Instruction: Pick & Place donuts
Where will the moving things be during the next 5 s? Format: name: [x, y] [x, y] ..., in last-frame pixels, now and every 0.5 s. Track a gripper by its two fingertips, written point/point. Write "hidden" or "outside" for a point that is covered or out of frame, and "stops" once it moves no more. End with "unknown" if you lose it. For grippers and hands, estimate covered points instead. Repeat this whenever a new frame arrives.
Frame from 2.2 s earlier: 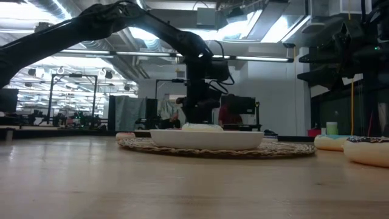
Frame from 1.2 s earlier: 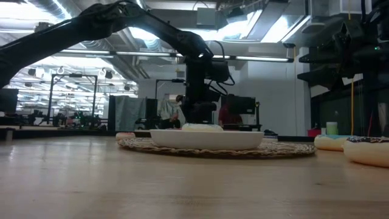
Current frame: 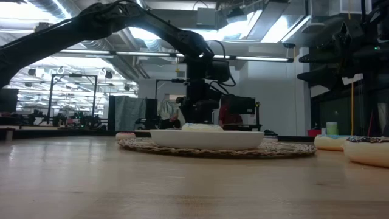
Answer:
blue frosted donut: hidden hidden hidden hidden hidden [197, 120] [209, 114] [218, 109] [219, 105] [219, 102] [213, 91]
robot's left gripper: [190, 128]/[199, 133] [191, 128]/[199, 132] [182, 122]/[188, 128] [183, 125]/[190, 130] [184, 127]/[190, 130] [191, 118]/[197, 120] [200, 114]/[206, 114] [211, 113]/[219, 111] [208, 114]/[218, 112] [211, 107]/[220, 104] [206, 94]/[213, 92]
robot's right gripper: [298, 63]/[297, 78] [298, 63]/[297, 78] [298, 63]/[297, 78] [298, 63]/[297, 78] [298, 63]/[297, 78] [298, 63]/[297, 78] [298, 63]/[297, 78] [298, 60]/[297, 76] [296, 53]/[296, 74] [281, 59]/[284, 80] [239, 53]/[247, 72]

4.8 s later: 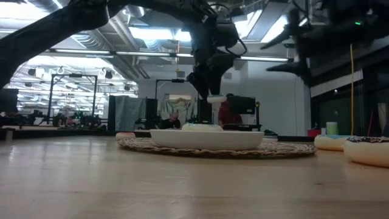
blue frosted donut: [216, 99] [207, 80] [196, 73] [194, 73] [195, 73] [196, 72] [197, 74] [210, 93] [222, 116] [222, 126] hidden
robot's left gripper: [207, 102]/[216, 100] [201, 84]/[208, 82] [192, 78]/[196, 75] [190, 79]/[194, 75] [192, 78]/[196, 74] [193, 78]/[198, 74] [189, 75]/[194, 71] [182, 75]/[189, 70] stops
robot's right gripper: [258, 51]/[264, 70] [216, 54]/[223, 73] [200, 59]/[208, 76] [196, 60]/[203, 77] [197, 64]/[201, 74] [199, 69]/[200, 70] [202, 74]/[202, 74] [215, 94]/[215, 94] [226, 111]/[226, 111] [224, 127]/[224, 127] [223, 128]/[229, 133]

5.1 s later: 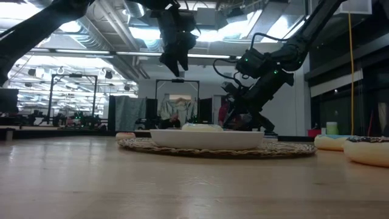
robot's left gripper: [178, 77]/[186, 71] [168, 74]/[179, 72] [162, 74]/[173, 76] [150, 80]/[165, 82] [130, 98]/[148, 96] [121, 114]/[140, 109] [115, 130]/[135, 122] [115, 137]/[134, 127] [117, 139]/[136, 126] [123, 136]/[141, 122] [127, 141]/[144, 127]
robot's right gripper: [222, 126]/[230, 133] [221, 114]/[230, 124] [220, 92]/[227, 103] [218, 82]/[225, 94] [216, 77]/[221, 90] stops

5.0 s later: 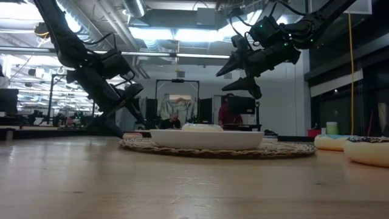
pink frosted donut: [132, 137] [134, 136] [137, 134] [139, 128] [144, 106] [153, 101] [170, 104] [189, 109] [201, 116] [206, 122] hidden
robot's left gripper: [127, 141]/[144, 127] [128, 140]/[140, 131] [131, 138]/[136, 134] [137, 129]/[137, 129] [141, 108]/[141, 108] [148, 100]/[148, 100] [170, 104]/[170, 104] [189, 110]/[189, 110] [199, 116]/[199, 116] [207, 125]/[207, 125] [209, 129]/[209, 129]

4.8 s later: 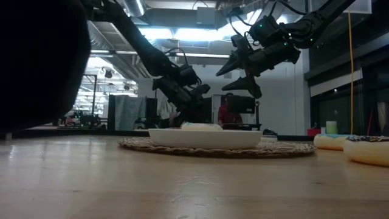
robot's left gripper: [208, 129]/[208, 129] [208, 130]/[208, 130] [206, 132]/[208, 130] [206, 131]/[213, 124] [200, 130]/[208, 124] [187, 115]/[195, 109] [159, 101]/[167, 94] [122, 104]/[129, 97] [101, 107]/[110, 100] [98, 107]/[107, 102] [102, 102]/[109, 100]

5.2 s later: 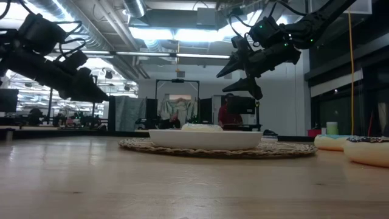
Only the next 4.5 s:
robot's left gripper: [103, 102]/[109, 100] [105, 83]/[111, 80] [104, 66]/[110, 62] stops
robot's right gripper: [216, 78]/[222, 91] [216, 78]/[222, 91] [216, 78]/[222, 91] [217, 79]/[222, 91] [216, 78]/[222, 91] [218, 79]/[223, 92] [241, 88]/[248, 96] [263, 95]/[274, 100] [270, 118]/[281, 120] [267, 137]/[279, 139]

